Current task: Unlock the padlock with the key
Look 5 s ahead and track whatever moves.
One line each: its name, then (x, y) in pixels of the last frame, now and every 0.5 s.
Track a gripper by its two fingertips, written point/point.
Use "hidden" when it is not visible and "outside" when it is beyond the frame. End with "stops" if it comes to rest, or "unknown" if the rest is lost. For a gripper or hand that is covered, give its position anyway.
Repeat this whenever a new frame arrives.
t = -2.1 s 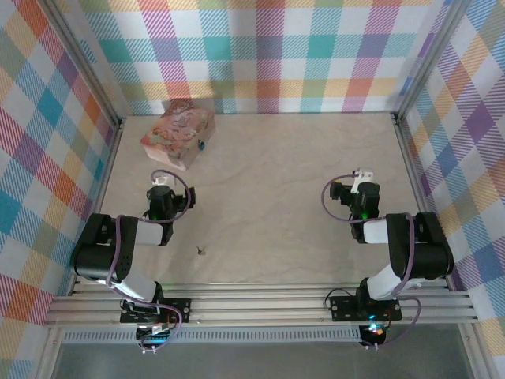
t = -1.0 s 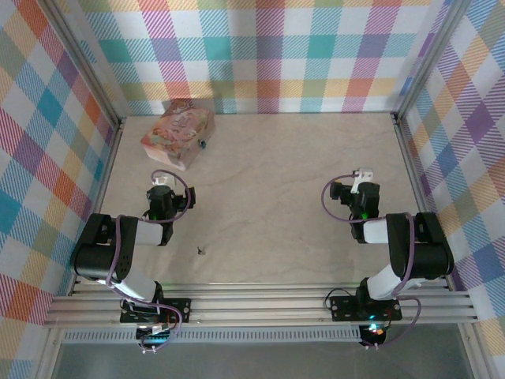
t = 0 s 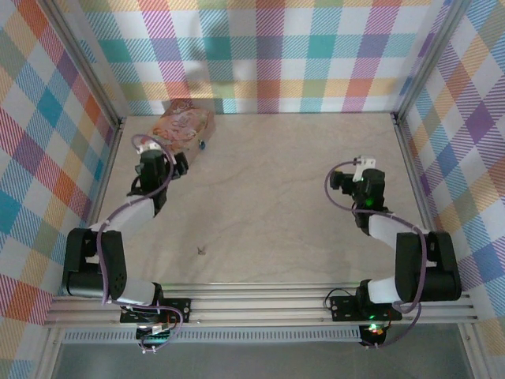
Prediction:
pink illustrated tin box: (179, 137) (179, 137) (180, 139) (183, 151) (185, 162) (185, 162) (186, 161) (198, 157) (225, 153) (249, 156) (255, 156)
small blue padlock: (201, 145) (201, 145) (202, 144) (208, 154) (214, 160) (214, 160) (214, 160) hidden hidden hidden hidden
robot's left gripper: (150, 165)/(177, 157) (155, 164)/(173, 147) (169, 166)/(179, 155) (180, 182)/(185, 177) (222, 205)/(224, 205) (208, 177)/(223, 174) (153, 176)/(171, 164) (166, 171)/(179, 163) (220, 164)/(233, 160) (225, 167)/(239, 163) (223, 170)/(236, 163)
robot's right gripper: (338, 170)/(365, 172) (328, 157)/(353, 162) (322, 166)/(344, 174) (305, 167)/(326, 173) (295, 184)/(316, 189) (296, 180)/(315, 185) (219, 168)/(235, 168) (204, 183)/(217, 182) (201, 207)/(212, 202) (226, 181)/(242, 174) (264, 154)/(282, 153)

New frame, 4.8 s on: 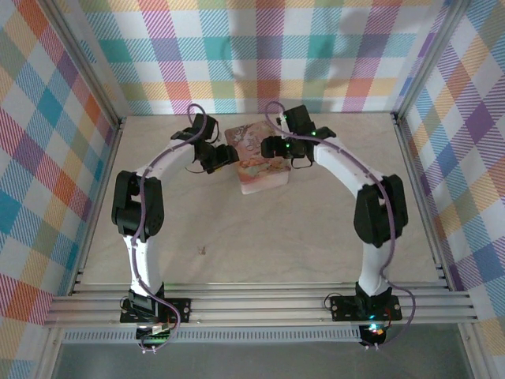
pink illustrated tin box: (256, 156) (253, 156) (265, 171) (266, 171) (268, 170) (277, 164) (283, 152) (281, 149) stops
small blue padlock: hidden hidden hidden hidden (288, 186) (286, 188) (282, 175) (276, 170) (275, 171) hidden hidden
robot's left gripper: (222, 167)/(236, 161) (227, 170)/(239, 163) (236, 165)/(248, 160) (222, 171)/(237, 165) (245, 193)/(257, 184) (245, 175)/(253, 169) (252, 146)/(259, 141) (247, 146)/(260, 137) (206, 160)/(223, 153) (182, 244)/(193, 240) (193, 254)/(200, 250)
robot's right gripper: (264, 151)/(284, 150) (258, 160)/(269, 160) (242, 189)/(255, 187) (268, 146)/(287, 145) (272, 144)/(291, 142) (291, 157)/(309, 155) (298, 152)/(316, 152) (293, 150)/(313, 152) (288, 155)/(307, 158) (253, 200)/(272, 199) (258, 215)/(276, 215)

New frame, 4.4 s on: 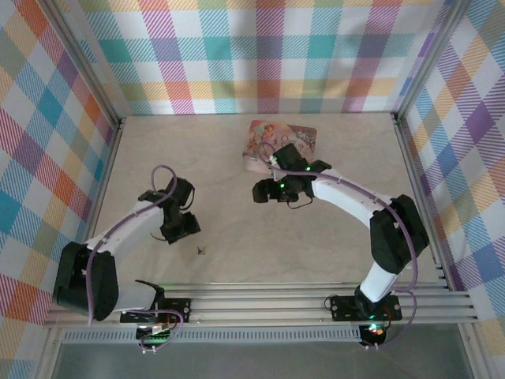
small metal keys on a ring: (201, 251) hidden hidden hidden hidden hidden (260, 195) (261, 195) (262, 195) (263, 192) (263, 188)
robot's left gripper: (180, 238)/(194, 232) (191, 253)/(199, 248) (198, 255)/(202, 252) (211, 232)/(211, 232) (251, 195)/(251, 195) (257, 193)/(257, 193) (256, 197)/(256, 197) (257, 198)/(257, 198) (257, 199)/(257, 199) (241, 189)/(251, 194) (242, 189)/(250, 191)
robot's right gripper: (257, 197)/(276, 196) (256, 214)/(275, 213) (260, 217)/(278, 216) (268, 202)/(286, 205) (286, 184)/(299, 190) (276, 186)/(285, 190) (266, 191)/(273, 195) (262, 194)/(268, 197) (261, 194)/(262, 194) (275, 178)/(275, 178) (269, 181)/(270, 181)

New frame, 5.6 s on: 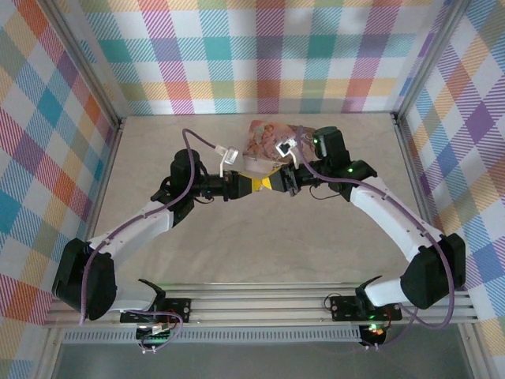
small metal keys on a ring: (261, 187) (263, 188) (263, 189) (263, 190) (263, 190) (263, 190) (256, 188) (249, 193) (242, 194) (241, 191) (243, 187)
robot's left gripper: (259, 183)/(260, 184) (261, 185)/(262, 186) (260, 186)/(262, 188) (260, 186)/(262, 188) (262, 188)/(263, 189) (262, 190)/(262, 190) (255, 190)/(255, 190) (246, 195)/(246, 195) (239, 196)/(239, 196) (239, 191)/(239, 191) (243, 195)/(243, 195)
robot's right gripper: (264, 181)/(264, 181) (264, 179)/(265, 179) (265, 180)/(265, 180) (266, 181)/(266, 181) (266, 182)/(266, 182) (264, 180)/(270, 176) (273, 173)/(284, 172) (265, 179)/(278, 180) (263, 175)/(273, 179) (248, 182)/(257, 187) (245, 182)/(253, 188)

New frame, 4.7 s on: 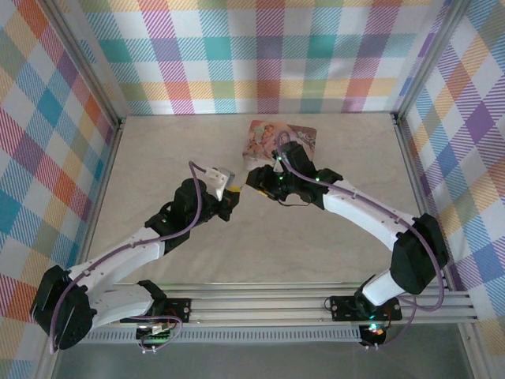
small metal keys on a ring: (241, 189) (245, 186) (248, 183) (252, 180) (262, 172) (261, 182) (260, 187) (258, 189) (258, 196) (261, 198) (262, 192)
robot's left gripper: (239, 191)/(239, 191) (244, 193)/(244, 193) (246, 193)/(246, 193) (240, 193)/(250, 199) (247, 179)/(250, 182) (260, 184)/(262, 187) (262, 183)/(262, 183) (257, 187)/(257, 187) (258, 195)/(258, 195) (261, 195)/(261, 195) (255, 183)/(257, 185)
robot's right gripper: (247, 182)/(256, 188) (245, 182)/(252, 187) (246, 185)/(246, 186) (251, 171)/(251, 171) (260, 166)/(260, 166) (258, 171)/(258, 171) (255, 173)/(255, 173) (255, 172)/(260, 167) (256, 178)/(259, 174) (257, 183)/(257, 183) (260, 181)/(260, 181)

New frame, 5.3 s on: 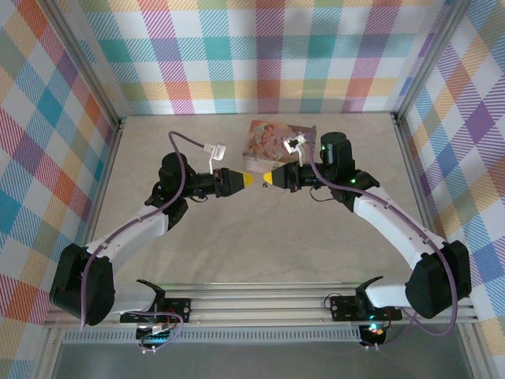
small metal keys on a ring: (264, 186) (265, 183) (265, 184) (266, 185) (257, 188) (254, 196) (252, 200) (248, 205) (248, 205) stops
robot's left gripper: (252, 178)/(254, 179) (263, 183)/(264, 184) (265, 184)/(265, 185) (265, 186)/(265, 186) (256, 191)/(256, 191) (253, 200)/(253, 200) (249, 203)/(249, 203) (246, 206)/(246, 206) (246, 208)/(246, 208) (245, 208)/(245, 208) (244, 216)/(244, 216)
robot's right gripper: (265, 177)/(265, 177) (265, 173)/(265, 173) (265, 172)/(265, 172) (265, 173)/(266, 173) (265, 154)/(274, 154) (270, 160)/(281, 159) (268, 173)/(280, 174) (271, 176)/(282, 178) (271, 171)/(282, 173) (273, 170)/(278, 171) (272, 186)/(276, 186)

